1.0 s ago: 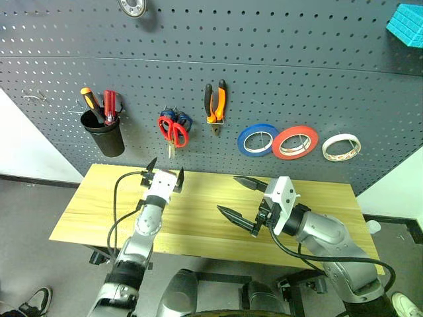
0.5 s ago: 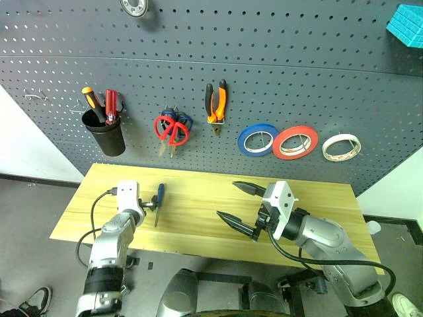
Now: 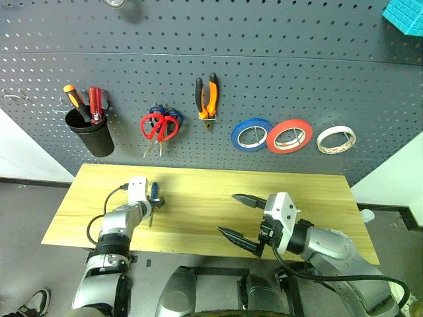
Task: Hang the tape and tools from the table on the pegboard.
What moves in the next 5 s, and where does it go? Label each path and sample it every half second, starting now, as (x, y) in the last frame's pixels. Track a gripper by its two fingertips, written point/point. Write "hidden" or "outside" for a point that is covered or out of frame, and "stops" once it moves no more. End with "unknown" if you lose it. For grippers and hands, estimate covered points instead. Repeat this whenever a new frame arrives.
blue-handled screwdriver: (153, 201) (149, 203) (153, 201) (157, 200) (157, 179) (146, 166) (130, 110) (115, 67) (107, 57) (109, 63) hidden
left gripper: (137, 199)/(163, 201) (140, 199)/(166, 201) (146, 198)/(163, 200) (153, 197)/(161, 199) (154, 178)/(161, 180) (142, 166)/(150, 169) (124, 112)/(135, 114) (108, 69)/(121, 72) (101, 59)/(114, 62) (100, 66)/(118, 71) (92, 59)/(126, 69)
right gripper: (231, 195)/(216, 227) (233, 196)/(217, 227) (233, 194)/(217, 224) (233, 192)/(217, 221) (231, 188)/(216, 216) (228, 184)/(213, 212) (223, 159)/(206, 190) (220, 140)/(201, 174) (219, 132)/(199, 167) (222, 130)/(201, 165) (223, 130)/(203, 166)

